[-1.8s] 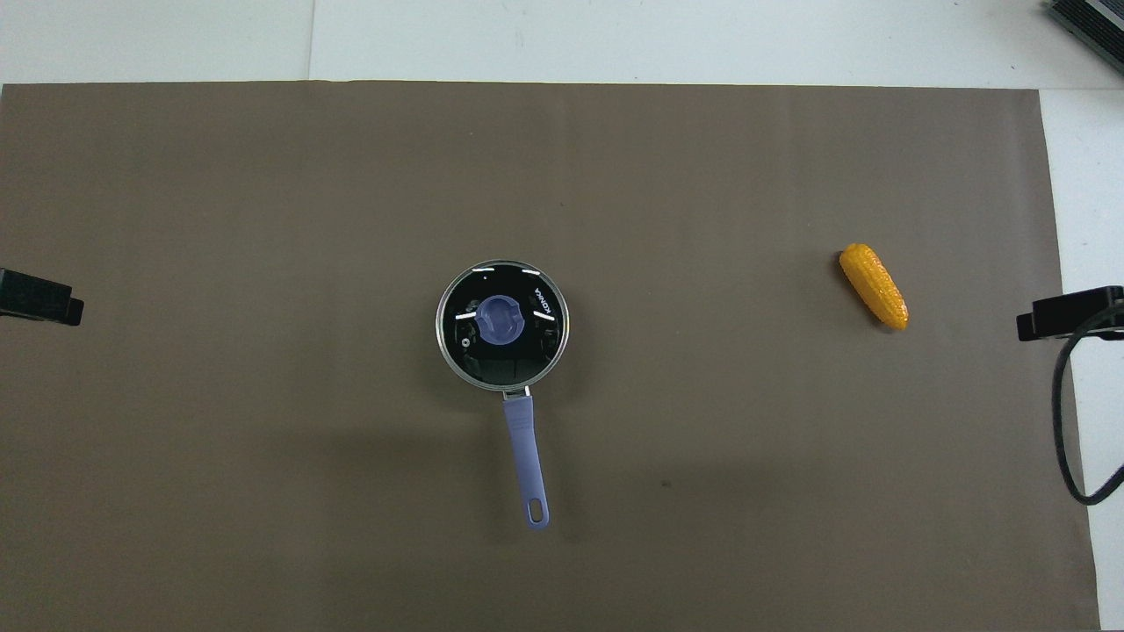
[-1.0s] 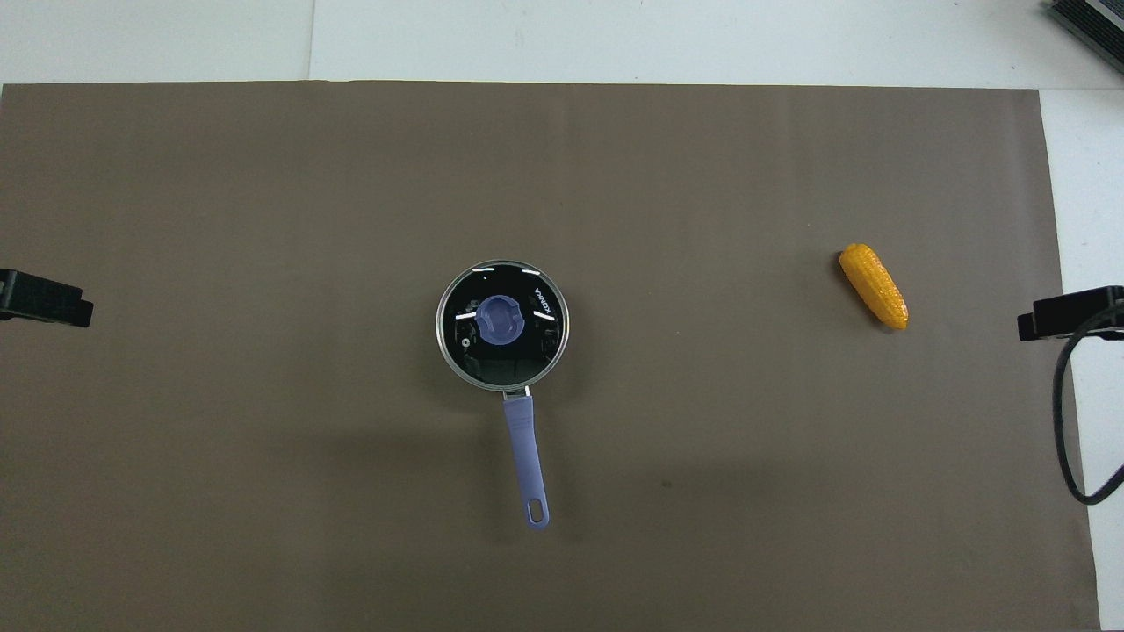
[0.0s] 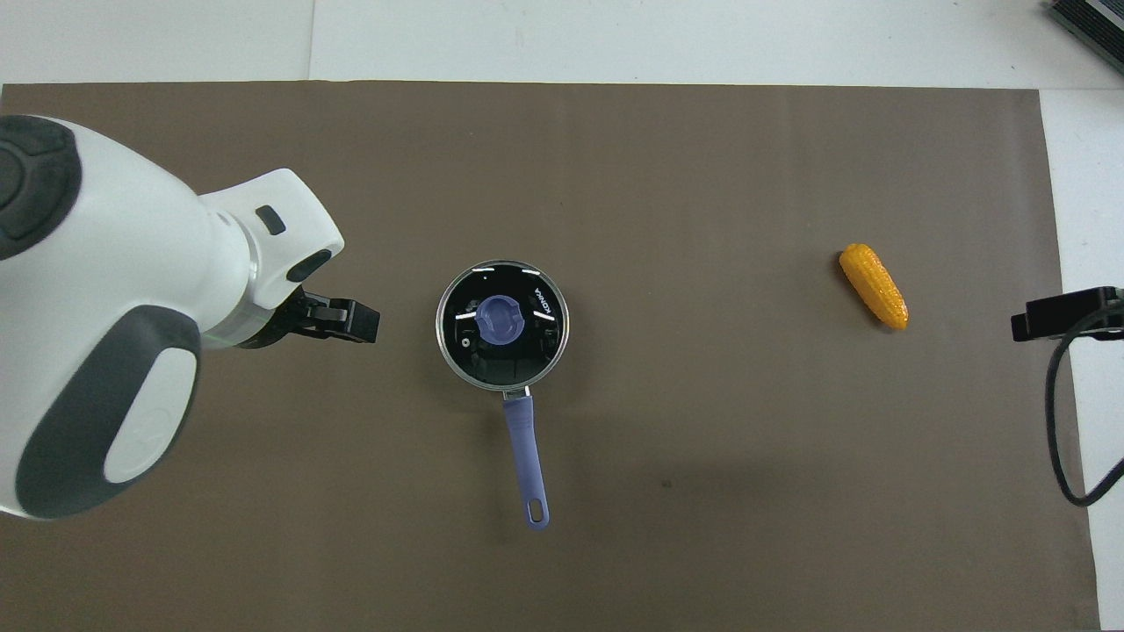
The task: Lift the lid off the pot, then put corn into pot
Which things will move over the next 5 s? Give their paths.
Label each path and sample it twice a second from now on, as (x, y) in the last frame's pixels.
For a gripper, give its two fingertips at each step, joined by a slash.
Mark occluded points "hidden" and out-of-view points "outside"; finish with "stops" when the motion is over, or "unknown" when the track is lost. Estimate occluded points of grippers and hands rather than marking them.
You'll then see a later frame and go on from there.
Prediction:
glass lid with blue knob: (502, 325) (502, 325) (502, 325) (502, 325) (502, 325) (502, 325) (500, 321) (447, 299) (297, 269) (214, 275) (221, 324)
robot's left gripper: (349, 327)/(259, 315) (455, 316)/(375, 312) (525, 313)/(456, 317) (523, 313)/(455, 318) (519, 316)/(462, 321) (519, 318)/(466, 325) (517, 309)/(472, 318) (422, 275)/(370, 281) (291, 266)/(240, 267) (194, 289)/(146, 285) (228, 334)/(186, 331)
robot's right gripper: (1118, 328)/(1017, 328) (1120, 327)/(1019, 327) (1088, 286)/(993, 289) (983, 251)/(909, 272) (905, 252)/(854, 287) (891, 255)/(845, 291) (896, 259)/(853, 296) (887, 266)/(853, 295) (876, 272)/(857, 288) (874, 263)/(856, 276) (857, 258)/(834, 269)

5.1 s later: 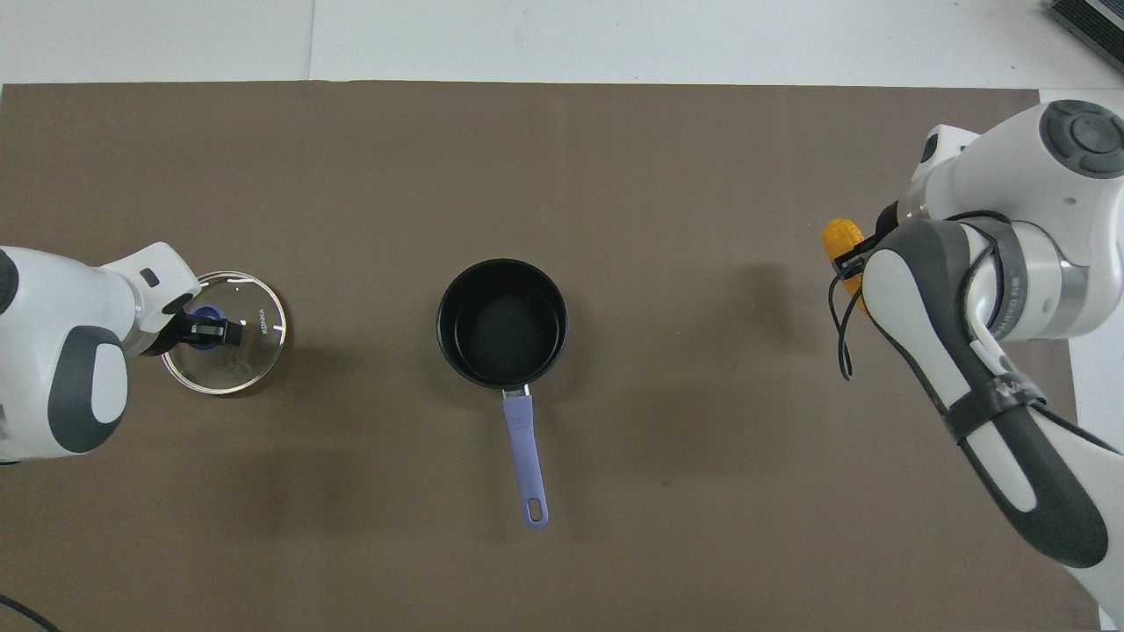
yellow corn cob: (859, 265) (805, 273) (686, 291) (579, 311) (516, 319) (507, 322) stops
robot's left gripper: (230, 336)/(185, 332) (214, 316)/(145, 309) (177, 280)/(98, 271) (163, 264)/(71, 259) (138, 270)/(39, 264) (141, 270)/(43, 264) (142, 270)/(44, 264) (140, 271)/(42, 265) (112, 270)/(13, 268) stops
robot's right gripper: (850, 259)/(827, 269) (780, 269)/(754, 276) (673, 297)/(645, 299) (560, 302)/(533, 300) (526, 304)/(500, 301) (524, 306)/(498, 303) (526, 312)/(495, 309) (551, 296)/(486, 288) (692, 259)/(614, 253) (858, 240)/(771, 229) (1024, 280)/(926, 256)

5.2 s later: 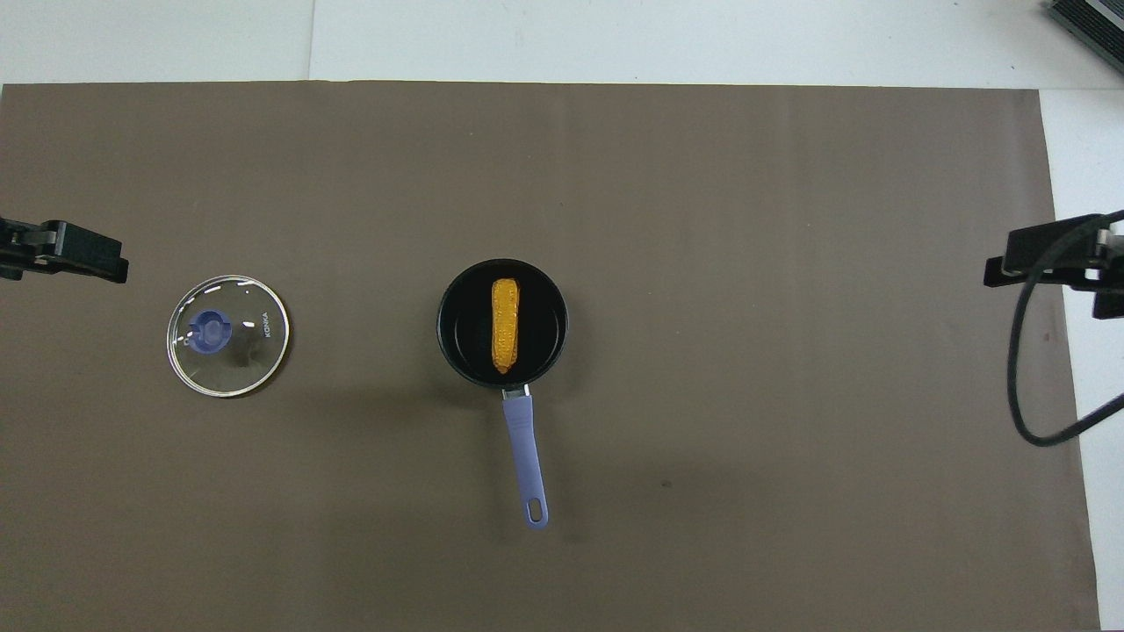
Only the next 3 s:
robot's right gripper: (1096, 304)/(995, 276) outside/(1054, 307) outside/(1050, 310) outside/(1035, 307) outside/(1036, 309) outside/(1022, 325) outside/(1026, 328)

